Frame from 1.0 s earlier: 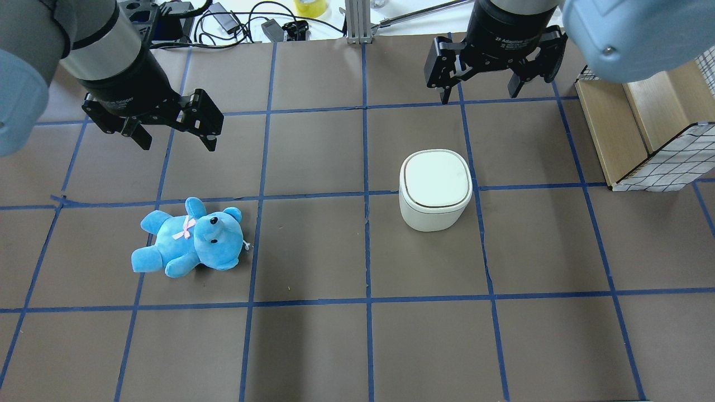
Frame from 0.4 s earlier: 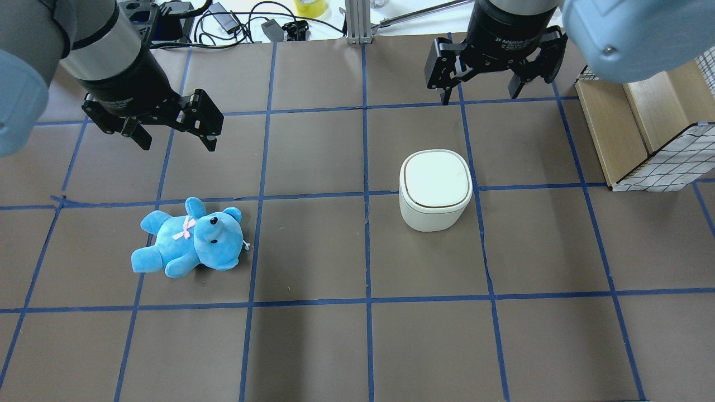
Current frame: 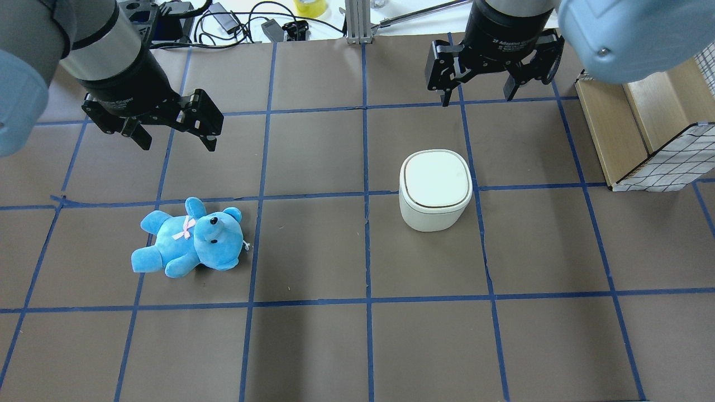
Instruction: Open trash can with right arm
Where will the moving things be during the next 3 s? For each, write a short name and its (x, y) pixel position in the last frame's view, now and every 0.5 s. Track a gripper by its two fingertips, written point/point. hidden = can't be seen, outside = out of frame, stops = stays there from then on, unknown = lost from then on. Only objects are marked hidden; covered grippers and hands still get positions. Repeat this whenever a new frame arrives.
white trash can lid: (436, 178) (436, 178) (436, 178) (436, 178) (435, 178) (427, 171) (423, 168)
robot's right gripper: (446, 101)/(506, 96) (460, 115)/(482, 113) (461, 148)/(461, 148) (450, 173)/(450, 173) (449, 190)/(449, 190) (449, 159)/(460, 159) (446, 111)/(505, 106)

